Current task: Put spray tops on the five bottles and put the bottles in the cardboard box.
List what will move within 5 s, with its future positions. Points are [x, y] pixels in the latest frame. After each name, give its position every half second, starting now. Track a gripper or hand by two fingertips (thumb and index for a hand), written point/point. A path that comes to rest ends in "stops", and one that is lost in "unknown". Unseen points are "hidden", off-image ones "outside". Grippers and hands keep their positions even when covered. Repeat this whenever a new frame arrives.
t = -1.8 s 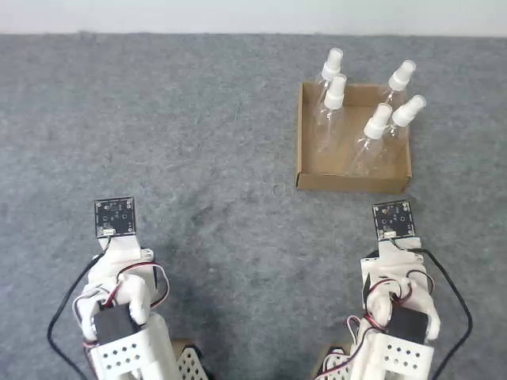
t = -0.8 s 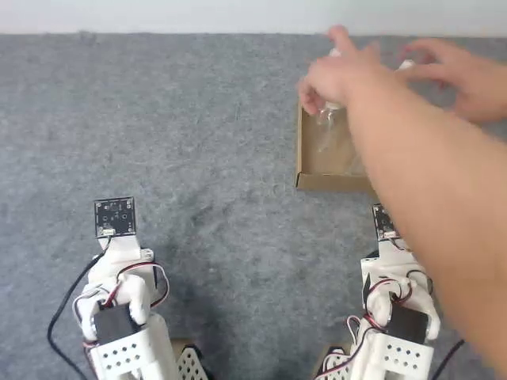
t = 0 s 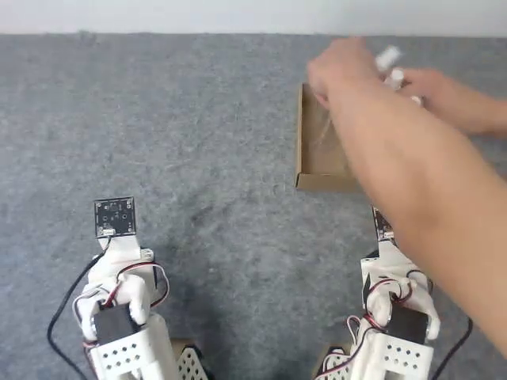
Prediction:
white spray top: [374, 70] [370, 82] [365, 95] [363, 103] [363, 103] [361, 104] [363, 108] [373, 102] [385, 114] [385, 134] [479, 109]
white spray top: [339, 97] hidden hidden [305, 208] [305, 208] [305, 208] [305, 208] [305, 208] [305, 208] hidden [305, 208]
white spray top: [391, 89] [411, 137] [431, 186] [444, 217] [442, 217] [442, 217] hidden [448, 214] stops
white spray top: [401, 120] [413, 152] [425, 183] [431, 222] [431, 222] [431, 222] hidden [433, 219] stops
clear plastic bottle: [329, 129] [331, 135] [332, 141] hidden hidden hidden hidden [281, 214] [281, 214] [281, 214] hidden
clear plastic bottle: hidden hidden hidden [342, 109] hidden [342, 109] [342, 111] [362, 120] [385, 134] [382, 148] [268, 165]
clear plastic bottle: hidden hidden hidden [387, 105] [385, 105] [366, 103] hidden [366, 111] [374, 135] [376, 157] [285, 168]
clear plastic bottle: hidden hidden hidden [388, 133] [390, 133] [401, 124] hidden [416, 230] stops
hand on the left: [372, 73]/[356, 44] [343, 110]/[328, 86] [314, 148]/[300, 127] [342, 111]/[318, 97] [337, 107]/[299, 82] [273, 199]/[217, 206] [328, 147]/[273, 143] [366, 110]/[340, 87] [364, 126]/[355, 93] [356, 150]/[347, 114] [285, 184]/[236, 168]
hand on the right: [400, 93]/[398, 74] [415, 135]/[413, 120] [429, 177]/[428, 165] [455, 154]/[458, 133] [382, 164]/[377, 119] [394, 146]/[383, 107] [425, 185]/[415, 155] [436, 215]/[435, 185] [454, 124]/[457, 107] [433, 146]/[419, 106] [504, 131]/[505, 115]

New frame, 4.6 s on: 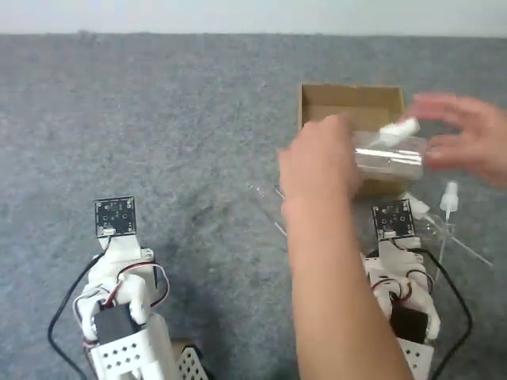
white spray top: [385, 138] [478, 127] [472, 198] [466, 204] stops
clear plastic bottle: [281, 214] hidden [268, 218] [231, 231] [222, 226] stops
clear plastic bottle: [380, 150] [266, 175] [255, 215] [242, 207] [236, 199] stops
clear plastic bottle: [376, 161] [284, 177] [280, 214] [287, 207] [301, 247] [312, 261] stops
clear plastic bottle: [372, 164] [372, 164] [372, 164] [370, 162] [368, 162] [364, 181] [363, 206] [354, 207] [346, 208] stops
hand on the left: [355, 154]/[345, 119] [288, 192]/[238, 177] [294, 221]/[243, 209] [273, 192]/[231, 187] [297, 223]/[277, 217] [333, 231]/[307, 211] [360, 226]/[321, 195] outside outside outside outside
hand on the right: [426, 157]/[409, 111] [503, 143]/[505, 128] [487, 189]/[490, 179] [436, 186]/[426, 172] [401, 166]/[393, 143] [400, 182]/[390, 158] [406, 206]/[395, 176] outside outside outside outside

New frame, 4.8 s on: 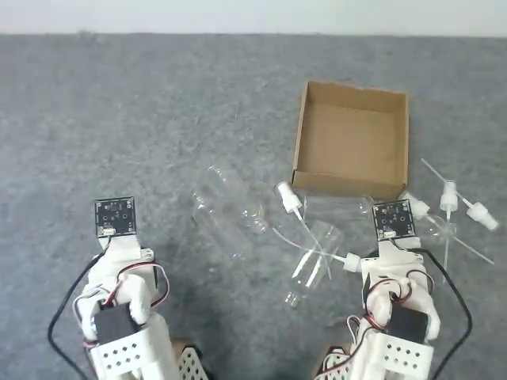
left gripper: [125, 244]/[135, 242] [125, 244]/[135, 242] [125, 244]/[135, 242] [125, 244]/[135, 242] [130, 242]/[139, 242] [135, 241]/[145, 241] [163, 241]/[173, 242] stops
right gripper: [379, 247]/[388, 246] [379, 247]/[388, 246] [379, 247]/[388, 246] [379, 247]/[388, 246] [379, 247]/[388, 246] [379, 247]/[388, 246] [379, 245]/[389, 244] [423, 225]/[435, 226] [448, 215]/[468, 211] [464, 210]/[490, 201] [470, 215]/[486, 209]

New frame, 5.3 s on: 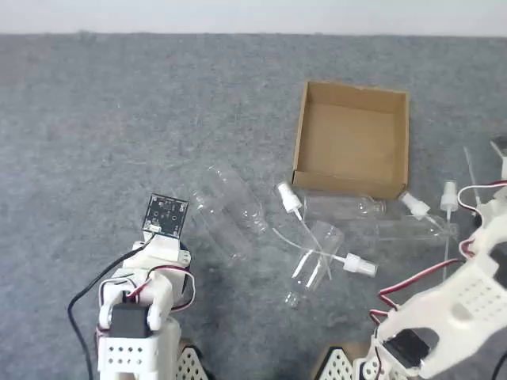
white spray top: [478, 202] [452, 160] [387, 162] [316, 171] [251, 179] [253, 181] [256, 184] stops
right gripper: [473, 215]/[489, 211] [448, 176]/[464, 171] [385, 178]/[401, 172] [317, 188]/[332, 179] [257, 196]/[273, 186] [326, 194]/[346, 186] [395, 192]/[419, 187] [445, 192]/[471, 189] [442, 200]/[464, 198] [442, 199]/[458, 198] [463, 183]/[479, 183]

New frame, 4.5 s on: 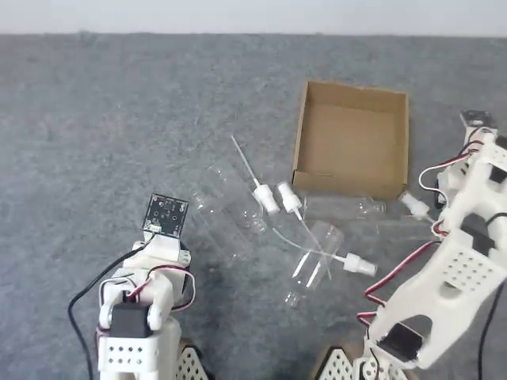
white spray top: hidden hidden [485, 186] hidden [274, 195] [271, 198] stops
right gripper: [440, 200]/[457, 199] [461, 184]/[477, 184] [462, 166]/[478, 166] [371, 154]/[387, 150] [260, 183]/[275, 176] [259, 185]/[274, 179] [259, 185]/[274, 178] [260, 183]/[276, 177] [261, 183]/[278, 177] stops

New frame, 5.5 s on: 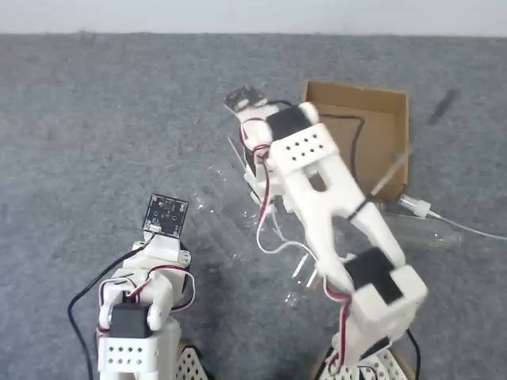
white spray top: [435, 215] [435, 215] [435, 215] [435, 215] [435, 215] hidden hidden hidden hidden hidden [269, 199]
right gripper: [257, 185]/[280, 176] [368, 168]/[393, 166] [383, 183]/[404, 177] [398, 199]/[415, 188] [413, 215]/[426, 199] [454, 190]/[466, 178] [407, 183]/[420, 173] [337, 181]/[351, 172] [267, 178]/[282, 171] [254, 182]/[270, 175] [255, 186]/[272, 179]

